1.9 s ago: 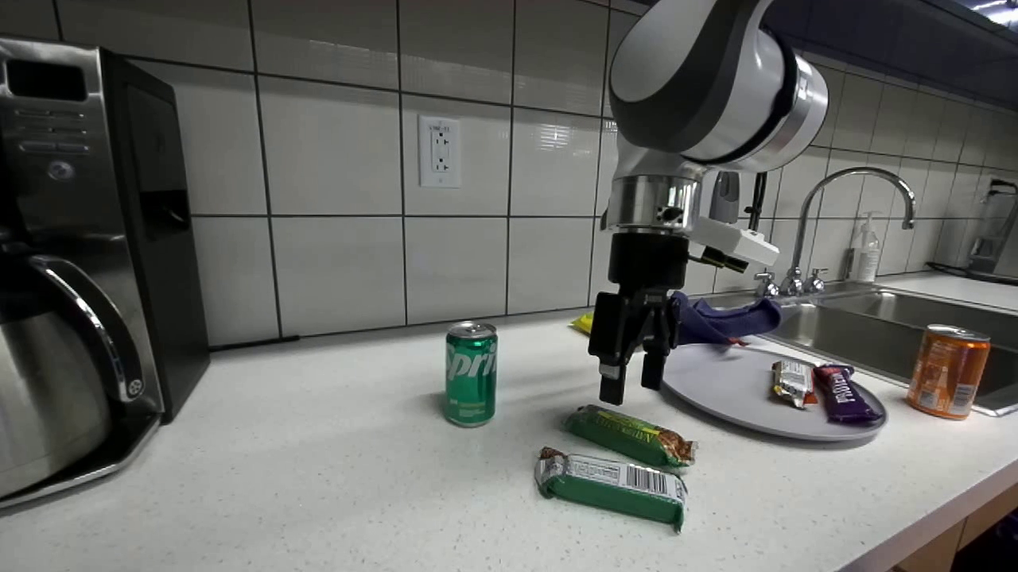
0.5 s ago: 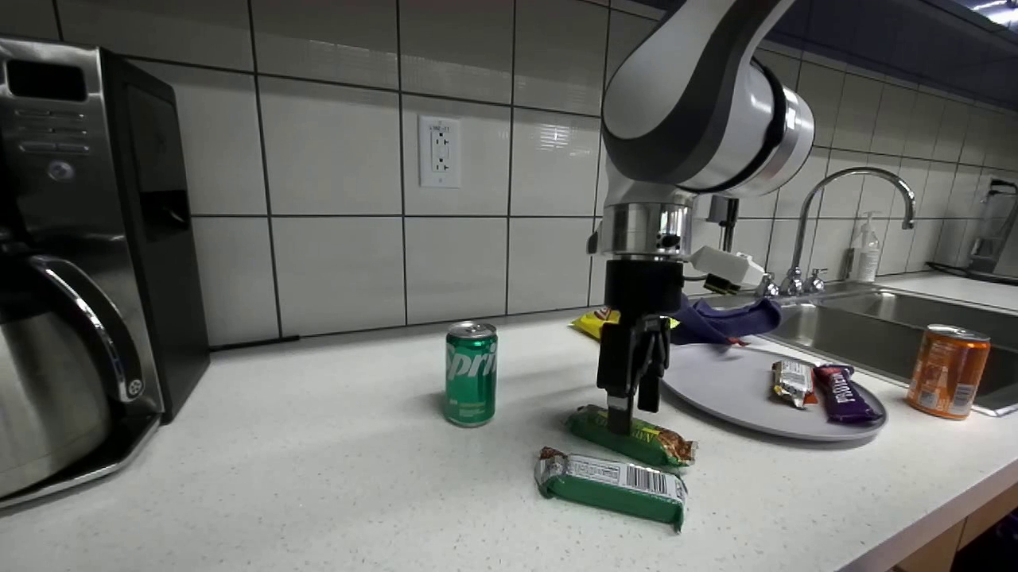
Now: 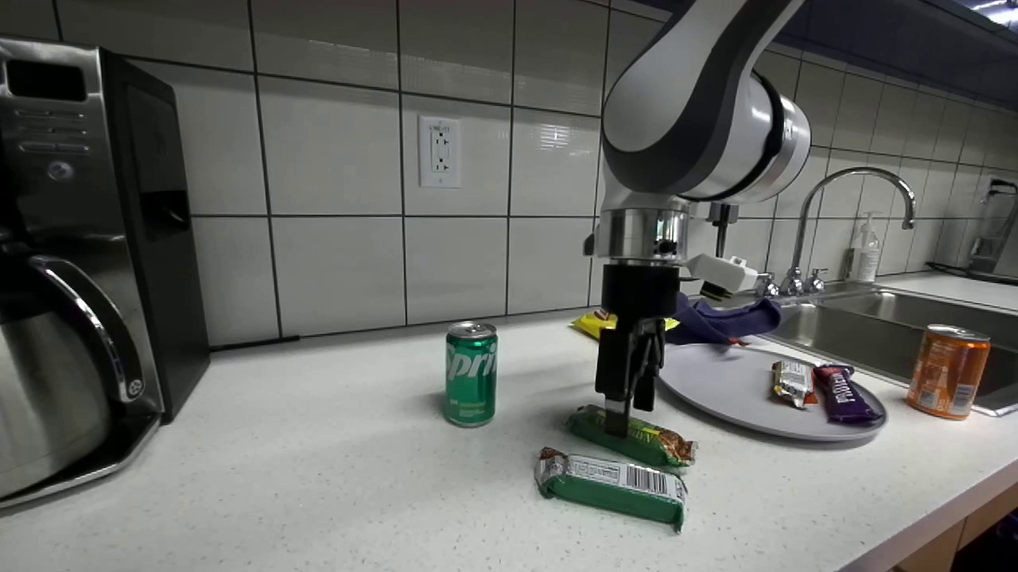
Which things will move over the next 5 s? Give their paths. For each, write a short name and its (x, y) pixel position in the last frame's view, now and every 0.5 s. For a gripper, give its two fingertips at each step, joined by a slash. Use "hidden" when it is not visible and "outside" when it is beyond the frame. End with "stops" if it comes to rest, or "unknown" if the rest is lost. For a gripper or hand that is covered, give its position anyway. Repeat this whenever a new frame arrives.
green granola bar with yellow lettering: (631, 435) (631, 435) (631, 435) (631, 435) (631, 435) (631, 429) (638, 411) (670, 385) (712, 371) (750, 370) (779, 373)
gripper: (639, 409)/(620, 435) (632, 408)/(611, 434) (626, 408)/(604, 438) (629, 406)/(606, 438) (628, 418)/(613, 439) (627, 424)/(618, 438) (631, 401)/(621, 413) (668, 373)/(657, 383) (710, 359)/(700, 369) (747, 358)/(736, 368) (776, 361)/(768, 371)

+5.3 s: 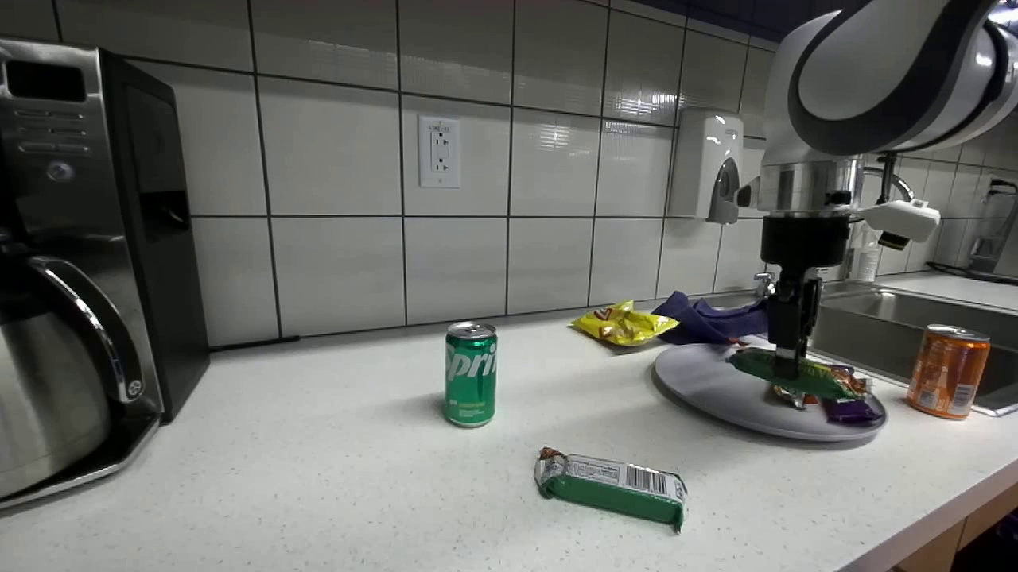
green granola bar with yellow lettering: (797, 377) (800, 388) (804, 399) (803, 408) stops
gripper: (791, 366)/(786, 376) (804, 375)/(802, 386) (800, 391)/(798, 402) (792, 385)/(789, 404) (777, 362)/(773, 389) (741, 346)/(742, 371) (703, 362)/(715, 391) (676, 382)/(693, 417) (667, 420)/(689, 465) (650, 451)/(670, 502) (623, 461)/(633, 512)

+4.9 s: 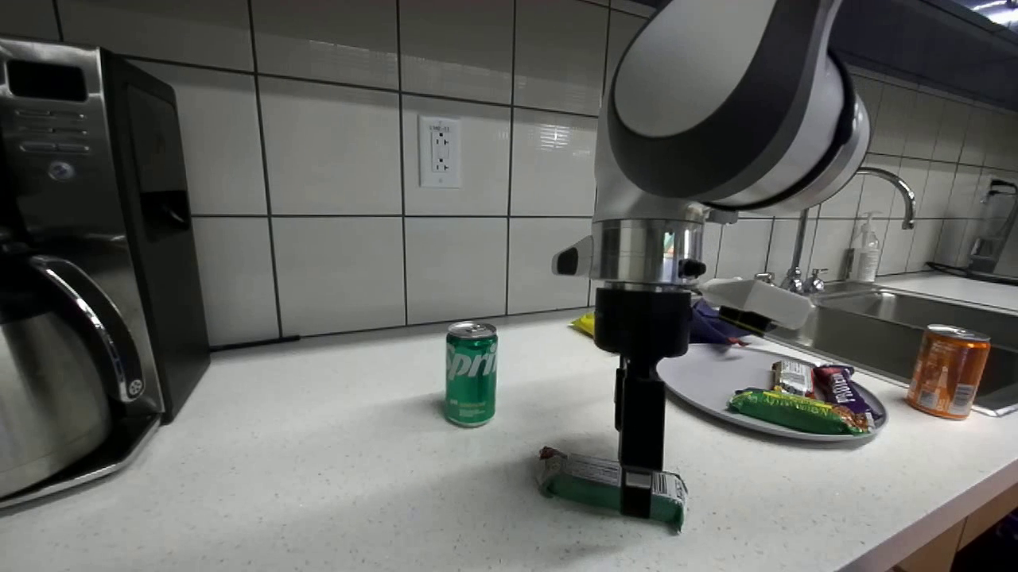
green granola bar with barcode label: (612, 486) (612, 485) (612, 472) (619, 446) (646, 400) (679, 366) (699, 348) (708, 343) (713, 341) (722, 346) (734, 359)
gripper: (627, 460)/(638, 511) (612, 472)/(618, 508) (610, 473)/(614, 495) (616, 438)/(617, 458) (647, 391)/(645, 406) (678, 361)/(670, 372) (703, 343)/(686, 351) (709, 338)/(687, 344) (716, 337)/(692, 340) (727, 340)/(702, 342) (744, 354)/(718, 355)

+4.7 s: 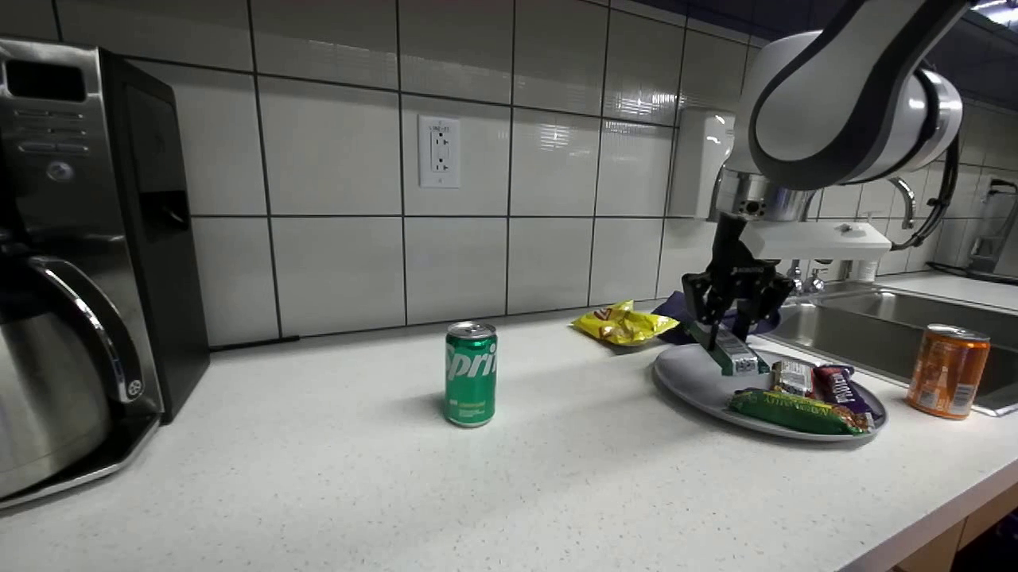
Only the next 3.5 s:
green granola bar with barcode label: (728, 351) (736, 363) (732, 367) (723, 371) stops
gripper: (733, 346)/(708, 348) (744, 357)/(718, 358) (740, 364)/(714, 364) (750, 360)/(700, 360) (745, 348)/(689, 350) (748, 333)/(695, 338) (781, 318)/(729, 325) (801, 301)/(750, 312)

